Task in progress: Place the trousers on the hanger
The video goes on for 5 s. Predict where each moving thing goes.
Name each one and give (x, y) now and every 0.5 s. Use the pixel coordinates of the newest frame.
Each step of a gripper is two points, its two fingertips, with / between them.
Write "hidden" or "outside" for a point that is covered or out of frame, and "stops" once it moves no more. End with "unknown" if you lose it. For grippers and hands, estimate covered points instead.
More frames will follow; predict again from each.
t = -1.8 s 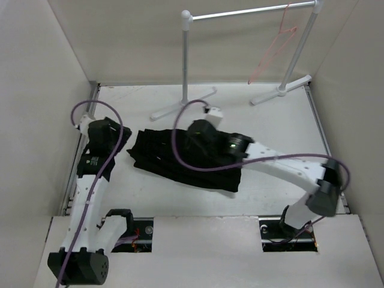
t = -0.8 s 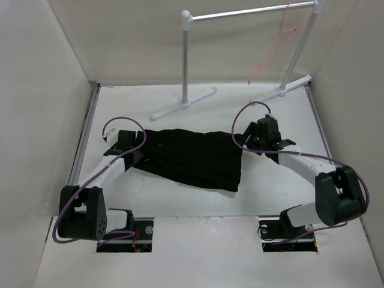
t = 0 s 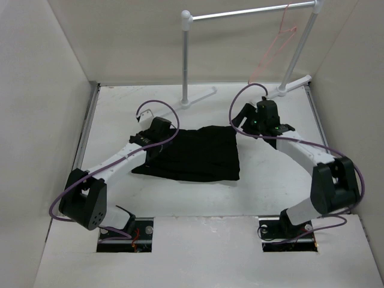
black trousers: (192, 155) (183, 156) stops
pink wire hanger: (277, 47) (277, 47) (278, 47) (280, 44) (266, 66) (251, 105) (247, 136) (246, 140) (245, 145) (226, 156) (228, 155)
robot's left gripper: (157, 144)/(165, 140) (131, 164)/(138, 158) (129, 145)/(139, 137) (135, 142)/(146, 134) (160, 117)/(169, 112) (218, 116)/(229, 116) (236, 119)/(249, 120) (245, 118)/(249, 118) (238, 121)/(240, 121) (217, 133)/(219, 132) (220, 132)/(221, 131)
robot's right gripper: (231, 122)/(243, 129) (259, 75)/(265, 79) (257, 55)/(264, 61) (257, 56)/(257, 57) (257, 76)/(257, 76) (237, 139)/(237, 139) (241, 153)/(241, 153) (241, 155)/(241, 155) (240, 156)/(250, 157) (245, 148)/(246, 148) (239, 144)/(241, 144)

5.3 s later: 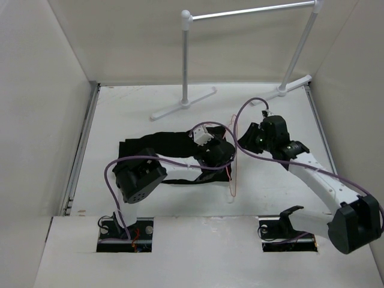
black trousers: (181, 156) (180, 156) (186, 155) (203, 153) (208, 154) (219, 149) (221, 146) (219, 150) (216, 148) (215, 145) (224, 120)
pink wire hanger: (231, 154) (223, 152) (208, 155) (187, 159) (200, 155) (214, 140) (217, 135) (218, 139) (220, 137) (221, 133) (231, 96)
robot's left gripper: (218, 135)/(220, 134) (207, 136)/(208, 135) (196, 138)/(197, 137) (172, 142)/(173, 141) (191, 135)/(193, 134) (211, 108)/(213, 108) (219, 108)/(221, 108) (217, 106)/(219, 106) (218, 109)/(221, 109) (191, 104)/(218, 98) (144, 113)/(167, 103)
robot's right gripper: (236, 143)/(240, 145) (223, 148)/(232, 151) (223, 151)/(223, 151) (240, 143)/(240, 143) (239, 143)/(250, 150) (230, 146)/(238, 146) (210, 141)/(218, 141) (214, 138)/(221, 138) (205, 139)/(206, 139) (214, 132)/(214, 132) (232, 80)/(232, 80)

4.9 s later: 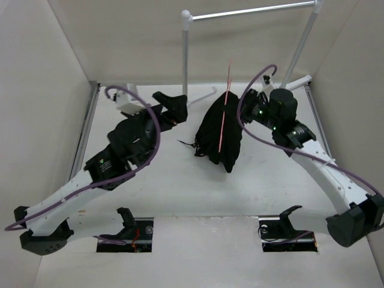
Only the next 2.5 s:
black trousers: (220, 131) (244, 67) (246, 68) (254, 79) (253, 81) (245, 80)
pink wire hanger: (226, 107) (253, 43) (258, 43) (264, 52) (264, 54) (259, 54)
robot's left gripper: (160, 104)/(185, 95) (135, 133)/(159, 123) (131, 138)/(154, 127) (132, 140)/(154, 128) (132, 145)/(154, 132) (142, 158)/(164, 149)
robot's right gripper: (222, 106)/(222, 106) (250, 39)/(250, 39) (258, 40)/(258, 40) (257, 51)/(263, 60) (278, 54)/(288, 69) (275, 138)/(288, 153)

